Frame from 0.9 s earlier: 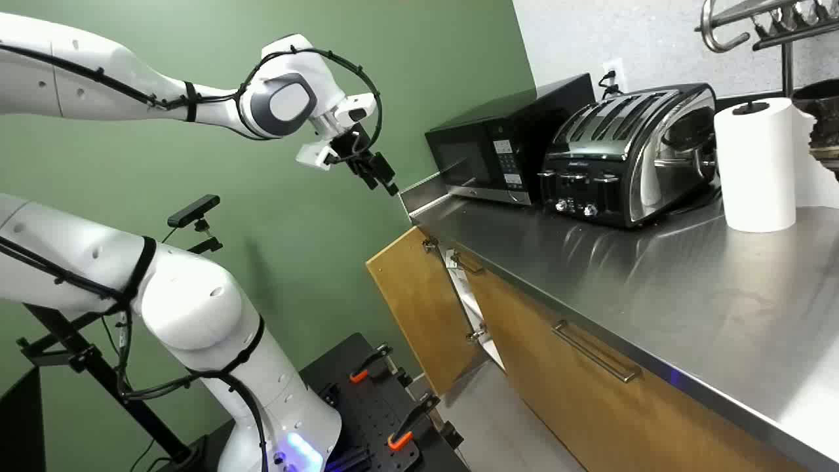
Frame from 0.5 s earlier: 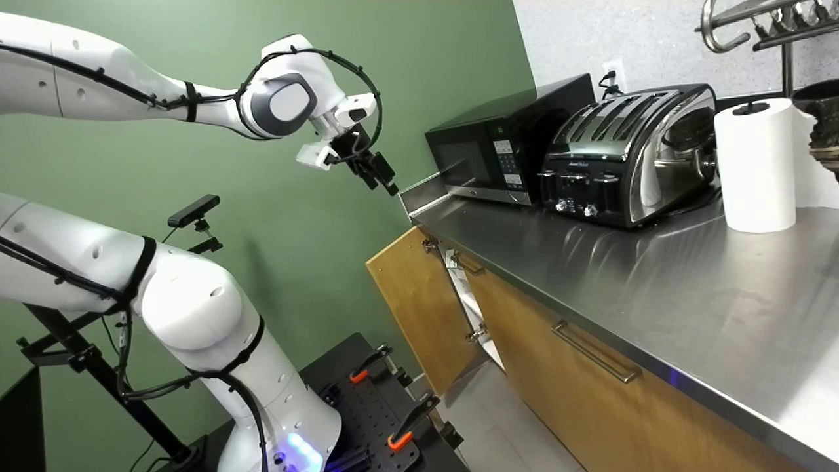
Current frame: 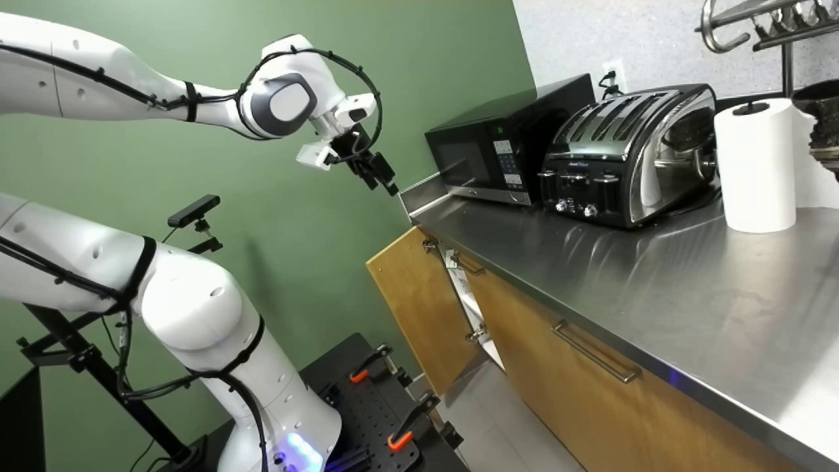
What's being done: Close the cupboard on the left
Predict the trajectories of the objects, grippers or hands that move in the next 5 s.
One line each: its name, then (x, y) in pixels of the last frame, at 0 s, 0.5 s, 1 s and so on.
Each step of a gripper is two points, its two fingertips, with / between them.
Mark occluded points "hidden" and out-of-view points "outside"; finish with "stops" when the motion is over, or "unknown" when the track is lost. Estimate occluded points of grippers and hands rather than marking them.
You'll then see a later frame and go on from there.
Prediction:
gripper: (395, 191)/(376, 187) (395, 192)/(375, 188) (363, 205)/(340, 209) (357, 211)/(333, 217) (361, 214)/(336, 223) (375, 214)/(354, 230) (386, 221)/(368, 237) (385, 223)/(367, 238) (382, 237)/(371, 246) (373, 248)/(372, 249) (374, 259)/(374, 259)

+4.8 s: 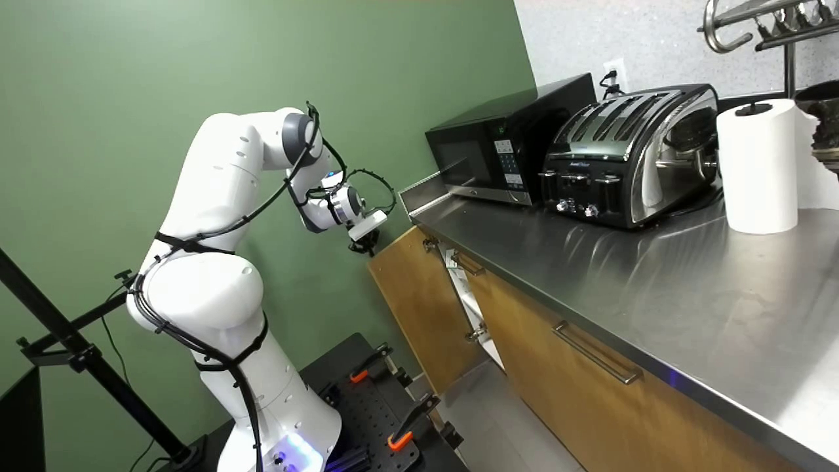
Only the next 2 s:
wooden cupboard door: (426, 309) (434, 312) (444, 313) (460, 311) (469, 305)
gripper: (373, 256)/(373, 256) (380, 261)/(379, 261) (405, 257)/(405, 258) (428, 252)/(428, 252) (436, 240)/(436, 240)

